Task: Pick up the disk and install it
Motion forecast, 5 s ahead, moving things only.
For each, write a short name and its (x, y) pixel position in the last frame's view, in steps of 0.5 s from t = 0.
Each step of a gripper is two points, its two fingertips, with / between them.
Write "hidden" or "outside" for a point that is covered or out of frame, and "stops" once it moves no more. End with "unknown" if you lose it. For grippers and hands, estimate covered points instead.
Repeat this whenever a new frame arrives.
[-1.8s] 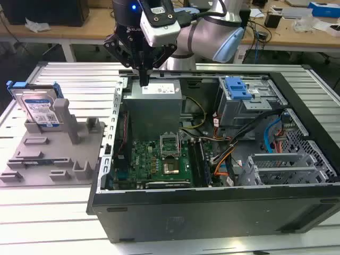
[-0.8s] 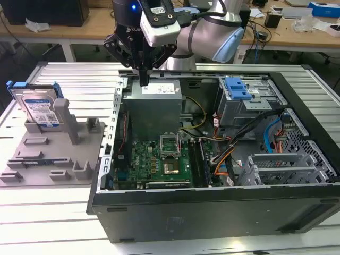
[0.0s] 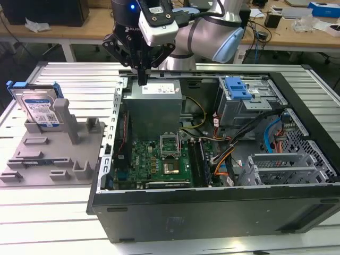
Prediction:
gripper: (141, 84)/(141, 84) (131, 82)/(131, 82) (120, 80)/(120, 80) (109, 78)/(109, 78) (97, 77)/(97, 77) (84, 76)/(84, 76) (71, 75)/(71, 75) (59, 75)/(59, 75) (49, 74)/(49, 74) (44, 74)/(44, 74) (44, 74)/(44, 74)

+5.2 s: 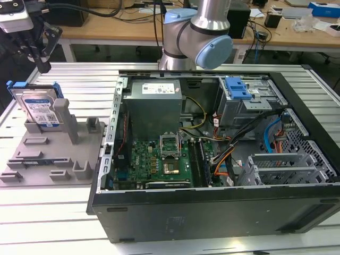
gripper: (44, 74)/(44, 74) (44, 74)/(44, 74) (43, 74)/(43, 74) (43, 74)/(42, 74) (42, 74)/(42, 74) (41, 74)/(41, 74) (41, 74)/(39, 75) (48, 72)/(29, 76) (47, 73)/(28, 77) (47, 72)/(24, 78) (42, 72)/(19, 78)

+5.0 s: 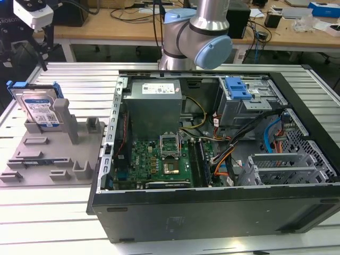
gripper: (42, 72)/(19, 78) (41, 73)/(19, 80) (40, 73)/(19, 81) (39, 73)/(20, 82) (38, 73)/(21, 83) (37, 73)/(22, 84) (38, 73)/(24, 84) (38, 73)/(26, 85) (37, 73)/(27, 85) (36, 73)/(28, 85) (36, 70)/(28, 81)

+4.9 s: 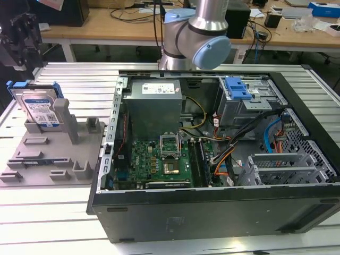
gripper: (36, 71)/(28, 82) (33, 70)/(24, 81) (31, 72)/(23, 84) (26, 74)/(18, 85) (21, 75)/(13, 86) (21, 76)/(13, 87) (22, 77)/(14, 88) (23, 78)/(15, 89) stops

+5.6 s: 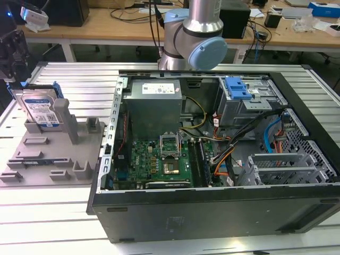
gripper: (25, 81)/(17, 93) (25, 83)/(17, 94) (25, 84)/(17, 95) (25, 85)/(17, 97) (26, 87)/(18, 98) (26, 88)/(19, 100) (27, 90)/(20, 100) (27, 92)/(21, 101) stops

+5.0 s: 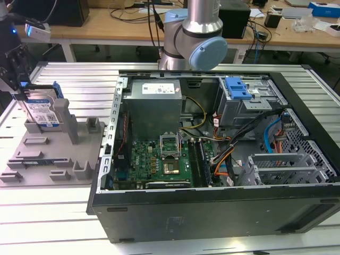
hard disk in blue caddy: (40, 106) (40, 106) (40, 106) (40, 106) (40, 106) (40, 106) (40, 104) (38, 100) (37, 96) (35, 93) (33, 89)
gripper: (28, 94)/(22, 103) (28, 94)/(22, 104) (28, 95)/(22, 104) (28, 96)/(23, 103) (28, 96)/(23, 103) (28, 96)/(23, 103) (27, 95)/(23, 102) (26, 93)/(22, 100) (24, 90)/(20, 96) (21, 84)/(17, 90) (19, 78)/(14, 85)

